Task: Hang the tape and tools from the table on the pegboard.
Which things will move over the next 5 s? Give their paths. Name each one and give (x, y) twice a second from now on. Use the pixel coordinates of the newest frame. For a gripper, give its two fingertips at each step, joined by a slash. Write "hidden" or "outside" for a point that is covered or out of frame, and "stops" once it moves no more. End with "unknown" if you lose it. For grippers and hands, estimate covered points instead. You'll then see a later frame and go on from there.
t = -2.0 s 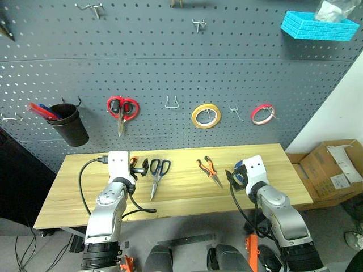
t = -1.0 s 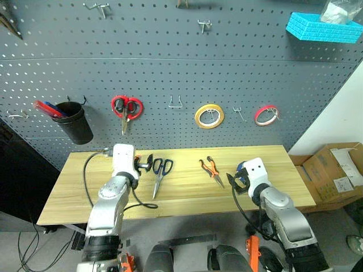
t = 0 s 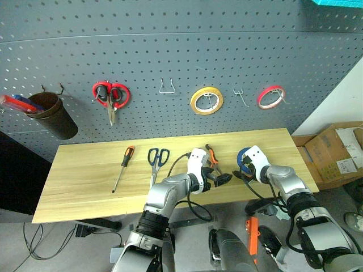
blue tape roll: (250, 160) (250, 159) (255, 158) (258, 133) (243, 114) (236, 113) (234, 114) (234, 112) (241, 107) (246, 106) (250, 104)
orange-handled pliers: (212, 160) (212, 159) (213, 160) (209, 163) (209, 166) (209, 166) (209, 166) (209, 165) (215, 163) (215, 165) (216, 167)
blue-handled scissors: (157, 166) (158, 164) (159, 166) (156, 171) (156, 174) (156, 174) (156, 173) (157, 171) (160, 166) (161, 164) (162, 162)
orange and black screwdriver: (124, 167) (125, 165) (126, 165) (122, 169) (124, 172) (124, 172) (125, 172) (125, 170) (128, 166) (129, 164) (130, 162)
left gripper: (232, 176)/(212, 168) (232, 180)/(213, 173) (229, 169)/(213, 164) (206, 148)/(203, 147) (203, 136)/(200, 136) (213, 134)/(210, 133) (207, 141)/(201, 140) (182, 167)/(164, 164) (187, 174)/(168, 171) (188, 171)/(169, 168) (189, 168)/(171, 165)
right gripper: (233, 172)/(248, 163) (240, 165)/(246, 162) (247, 164)/(251, 161) (242, 145)/(246, 142) (230, 128)/(237, 123) (226, 128)/(239, 119) (218, 145)/(237, 134) (201, 166)/(214, 155) (210, 171)/(221, 161) (212, 171)/(220, 163) (214, 170)/(220, 165)

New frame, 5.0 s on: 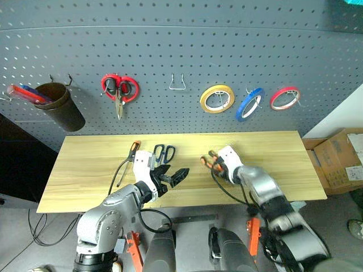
blue tape roll: (250, 104) (250, 106) (253, 110) (250, 109) (252, 110) (255, 111) (256, 112) (257, 112) (258, 112) (252, 110) (243, 106)
orange-handled pliers: (216, 167) (190, 110) (186, 45) (188, 65) (188, 64) (179, 59) (182, 57) (187, 73) (193, 82) (192, 84) (181, 82)
blue-handled scissors: (162, 162) (163, 164) (164, 164) (164, 163) (166, 163) (168, 162) (169, 162) (169, 162) (169, 162) (166, 163) (161, 164)
orange and black screwdriver: (130, 162) (130, 163) (131, 162) (132, 161) (133, 161) (136, 160) (137, 159) (137, 159) (137, 159) (134, 161) (128, 163)
left gripper: (189, 168)/(171, 165) (165, 147)/(161, 146) (170, 116)/(167, 115) (166, 120)/(163, 120) (165, 120)/(162, 119) (164, 122)/(161, 121) (164, 122)/(161, 121) (165, 122)/(163, 121) (168, 128)/(165, 128) (165, 151)/(147, 151) (162, 168)/(146, 167)
right gripper: (214, 170)/(220, 165) (184, 116)/(191, 112) (180, 54)/(190, 51) (182, 73)/(191, 70) (182, 72)/(191, 69) (174, 68)/(183, 65) (176, 66)/(185, 63) (182, 79)/(191, 77) (180, 94)/(199, 87) (181, 147)/(197, 131) (177, 179)/(186, 156)

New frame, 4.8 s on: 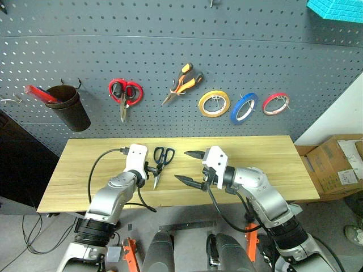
blue tape roll: (244, 108) (241, 103) (239, 101) (241, 101) (243, 108) (244, 115) (245, 120) (245, 120) (244, 118) (247, 99) (241, 88)
orange-handled pliers: (184, 84) (178, 79) (174, 78) (175, 78) (181, 84) (186, 93) (189, 98) (189, 98) (188, 96) (180, 73) (167, 63)
blue-handled scissors: (162, 164) (159, 163) (161, 162) (148, 150) (139, 137) (133, 124) (132, 116) (135, 115) (136, 112) (116, 94) (97, 90)
orange and black screwdriver: (129, 164) (126, 163) (124, 163) (124, 163) (128, 165) (134, 167) (137, 169) (137, 170) (136, 169) (127, 159) (123, 159)
left gripper: (161, 165)/(144, 164) (164, 172)/(149, 171) (161, 172)/(154, 171) (146, 161)/(142, 161) (138, 151)/(134, 151) (133, 142)/(129, 142) (132, 139)/(126, 138) (134, 150)/(121, 150) (134, 158)/(114, 158) (140, 153)/(120, 152) (139, 147)/(122, 147)
right gripper: (175, 175)/(184, 152) (181, 185)/(189, 161) (183, 185)/(189, 161) (178, 161)/(189, 140) (176, 145)/(190, 126) (176, 133)/(192, 115) (176, 127)/(192, 109) (174, 137)/(191, 119) (165, 149)/(182, 130) (158, 151)/(173, 133) (167, 154)/(182, 136)

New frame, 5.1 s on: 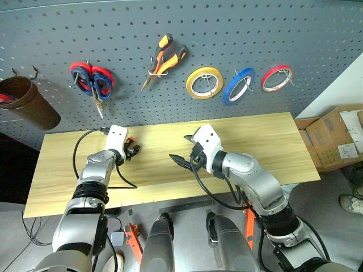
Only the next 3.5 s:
blue tape roll: (239, 86) (237, 86) (242, 94) (247, 108) (250, 115) (250, 116) (250, 118) (244, 122)
orange-handled pliers: (164, 61) (162, 62) (173, 69) (187, 82) (193, 89) (194, 90) (194, 94) (190, 100)
blue-handled scissors: (93, 90) (90, 91) (104, 93) (124, 100) (134, 104) (136, 105) (138, 107) (139, 114)
orange and black screwdriver: (122, 159) (122, 160) (102, 127) (58, 70) (54, 47) (66, 78) (78, 91) (84, 99)
left gripper: (138, 146)/(122, 146) (131, 147)/(124, 147) (109, 120)/(101, 119) (64, 61)/(54, 60) (60, 33)/(49, 33) (72, 40)/(49, 42) (78, 44)/(45, 48) (138, 104)/(110, 105)
right gripper: (169, 155)/(184, 137) (169, 152)/(184, 134) (159, 124)/(176, 109) (150, 97)/(169, 82) (148, 84)/(168, 70) (150, 83)/(170, 70) (153, 88)/(173, 73) (188, 124)/(208, 110)

